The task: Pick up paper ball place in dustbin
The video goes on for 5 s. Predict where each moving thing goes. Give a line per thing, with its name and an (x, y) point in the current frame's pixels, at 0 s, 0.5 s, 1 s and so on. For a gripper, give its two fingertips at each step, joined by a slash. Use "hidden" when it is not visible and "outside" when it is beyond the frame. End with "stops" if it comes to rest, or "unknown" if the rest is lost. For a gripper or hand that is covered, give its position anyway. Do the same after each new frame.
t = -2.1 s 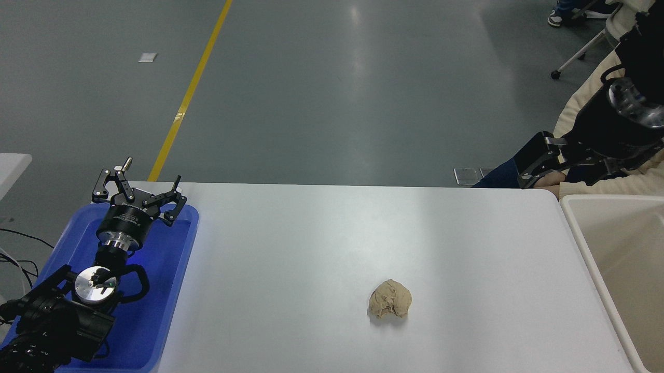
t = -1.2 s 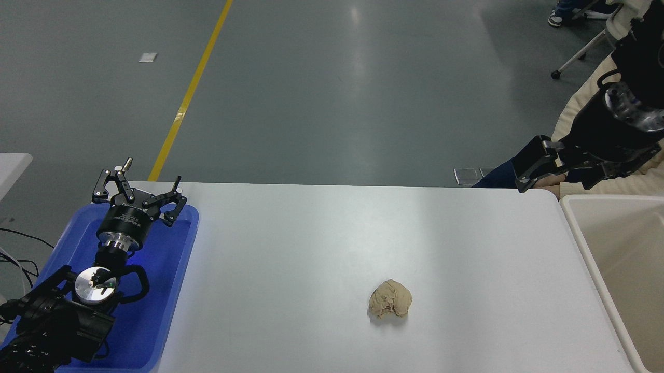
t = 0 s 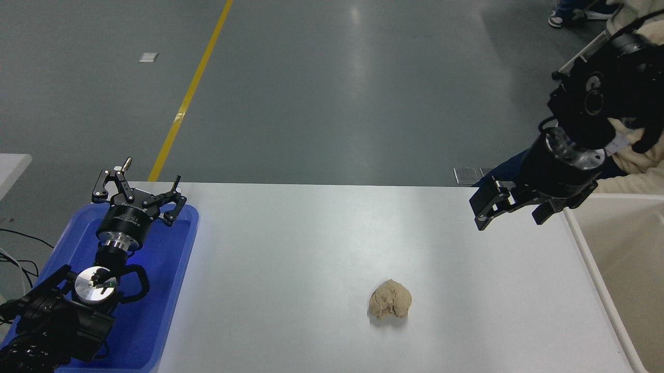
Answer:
crumpled brown paper ball: (390, 299) (390, 299) (390, 299) (390, 299) (390, 299) (394, 295) (409, 291) (434, 273) (495, 220) (563, 164) (601, 124)
right black gripper: (480, 227)/(539, 222) (424, 256)/(464, 246) (385, 290)/(412, 277) (375, 309)/(397, 290) (373, 311)/(397, 292) (383, 312)/(400, 290) (394, 308)/(415, 290) (419, 283)/(443, 273) (483, 223)/(507, 218) (553, 166)/(575, 159) (593, 129)/(614, 120)

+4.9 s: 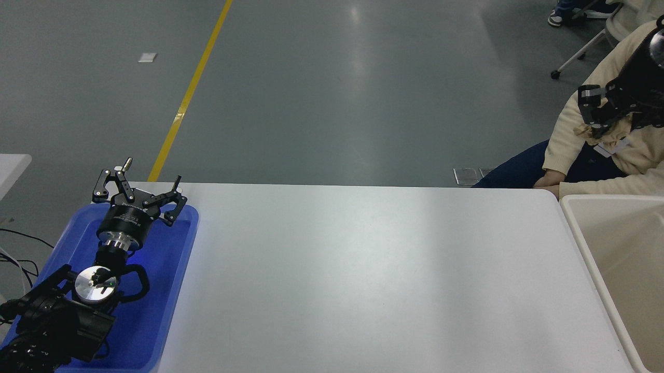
crumpled brown paper ball: (603, 126) (594, 116) hidden hidden hidden (654, 258) (645, 254) (662, 257) (649, 292) hidden hidden
right black gripper: (594, 131)/(615, 122) (586, 121)/(610, 113) outside outside (652, 271)/(663, 277) (617, 264)/(656, 266) (610, 261)/(644, 261) (636, 267)/(663, 265) (647, 269)/(659, 332) (654, 238)/(661, 303) outside

